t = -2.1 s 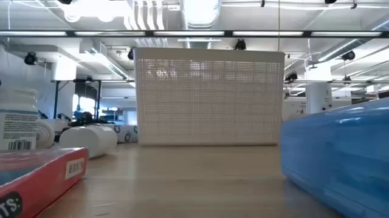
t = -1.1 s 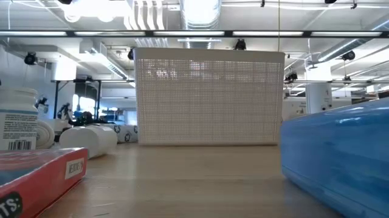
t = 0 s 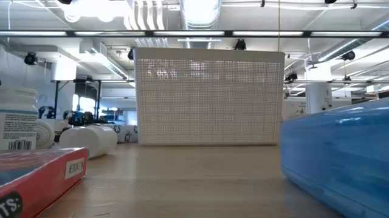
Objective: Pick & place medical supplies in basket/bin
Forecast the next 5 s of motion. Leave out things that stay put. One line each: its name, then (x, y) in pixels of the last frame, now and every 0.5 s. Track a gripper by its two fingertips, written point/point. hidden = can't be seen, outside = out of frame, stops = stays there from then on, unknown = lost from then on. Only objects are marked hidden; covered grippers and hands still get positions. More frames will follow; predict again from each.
robot's right gripper: outside outside outside outside outside/(254, 0) outside/(249, 1) outside outside (320, 28)/(332, 47) (321, 95)/(332, 101) (304, 88)/(316, 94)

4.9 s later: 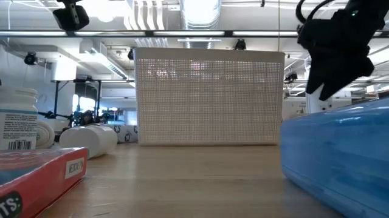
yellow bandage roll: hidden hidden hidden hidden hidden hidden (288, 102) (238, 12) hidden hidden hidden
robot's left gripper: outside outside (107, 10)/(107, 7) (109, 13)/(109, 10) (109, 13)/(109, 10) (109, 13)/(109, 10) (109, 13)/(109, 10) (106, 9)/(105, 6) (108, 14)/(108, 11) (115, 31)/(116, 16) (117, 35)/(118, 19)
robot's right gripper: (309, 93)/(321, 99) (309, 100)/(314, 100) (301, 120)/(309, 117) (294, 127)/(304, 126) (294, 128)/(305, 128) (294, 126)/(302, 127) (277, 97)/(285, 102) (229, 3)/(237, 16) (213, 61)/(222, 66) (206, 60)/(221, 64) (213, 23)/(226, 30)

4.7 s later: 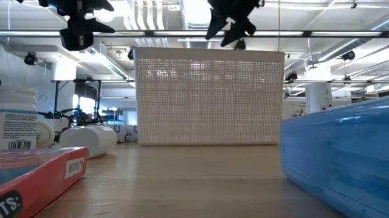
white perforated plastic basket: (209, 97) (209, 97) (209, 97) (209, 97) (213, 97) (232, 97) (243, 97) stops
small white gauze roll: hidden hidden hidden hidden hidden (154, 136) (154, 136) (154, 136) (153, 136) (152, 136) (150, 87)
robot's left gripper: (115, 32)/(116, 15) (117, 48)/(121, 34) (97, 80)/(103, 72) (105, 82)/(112, 77) (126, 87)/(134, 82) (158, 102)/(165, 96) (158, 106)/(159, 107) (154, 128)/(156, 129) (149, 138)/(149, 139) (150, 138)/(150, 139) (150, 99)/(150, 99)
robot's right gripper: (208, 41)/(222, 47) (227, 23)/(240, 31) (268, 41)/(283, 48) (318, 65)/(333, 68) (334, 53)/(360, 54) (323, 46)/(349, 50) (328, 41)/(342, 48) (329, 41)/(354, 49) stops

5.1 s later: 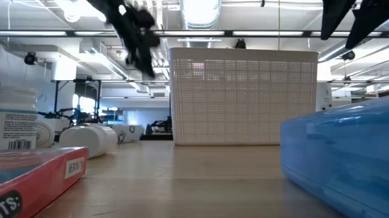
small white gauze roll: (149, 75) (191, 20) hidden hidden hidden hidden hidden hidden hidden hidden hidden
robot's left gripper: (153, 76)/(154, 75) (196, 26)/(198, 22) (201, 40)/(207, 29) (186, 3)/outside (169, 4)/outside (156, 5)/outside (158, 1)/outside (140, 28)/(147, 18) (125, 42)/(135, 33) (133, 36)/(143, 27) (133, 37)/(143, 27)
robot's right gripper: (324, 40)/(347, 48) (314, 36)/(334, 45) (365, 37)/outside (348, 84)/outside (346, 132)/outside (359, 150)/outside (279, 50)/(283, 53) (249, 47)/(254, 51) (237, 47)/(252, 54) (251, 11)/(261, 24) outside/(272, 4)

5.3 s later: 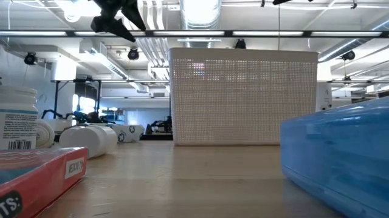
blue plastic first aid kit: (346, 157) (346, 157) (346, 157) (346, 157) (346, 157) (328, 157) (309, 157) (267, 157) (191, 157) (181, 157) (181, 157)
flat red cardboard box: (35, 179) (35, 179) (35, 179) (35, 179) (35, 179) (35, 179) (35, 179) (28, 177) (10, 172) stops
robot's left gripper: (135, 40)/(145, 31) (140, 52)/(151, 44) (146, 39)/(155, 28) (130, 24)/(139, 8) outside (126, 36)/(130, 4) (85, 11)/outside outside (41, 16)/outside (30, 23)/outside (68, 67)/outside
robot's right gripper: outside/(272, 4) outside/(275, 7) outside/(301, 22) outside/(329, 28) (378, 6)/(384, 66) outside outside outside (276, 47)/(304, 103) (284, 75)/(288, 107) (284, 86)/(265, 114)

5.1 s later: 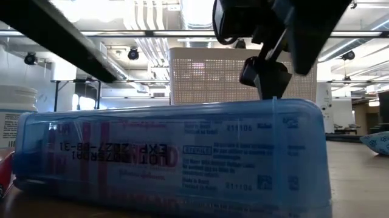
blue plastic first aid kit: (181, 157) (187, 156) (199, 157) (217, 154) (218, 153) (221, 150) (224, 143) (236, 123) (249, 103) (257, 120) (252, 115)
robot's left gripper: (123, 80)/(217, 3) (140, 40)/outside (79, 142)/(169, 97) (115, 151)/(171, 128) (96, 139)/(157, 113) (123, 169)/(183, 138) (126, 173)/(181, 147) (148, 165)/(196, 142) (173, 159)/(217, 137) (180, 149)/(225, 126) (184, 132)/(227, 107)
robot's right gripper: (300, 77)/(272, 112) (327, 86)/(288, 118) (294, 71)/(262, 109) (285, 79)/(261, 116) (283, 117)/(288, 153) (266, 116)/(276, 154) (267, 74)/(273, 123) (278, 0)/(278, 67) (265, 44)/(275, 98) (286, 84)/(295, 121) (290, 74)/(293, 101)

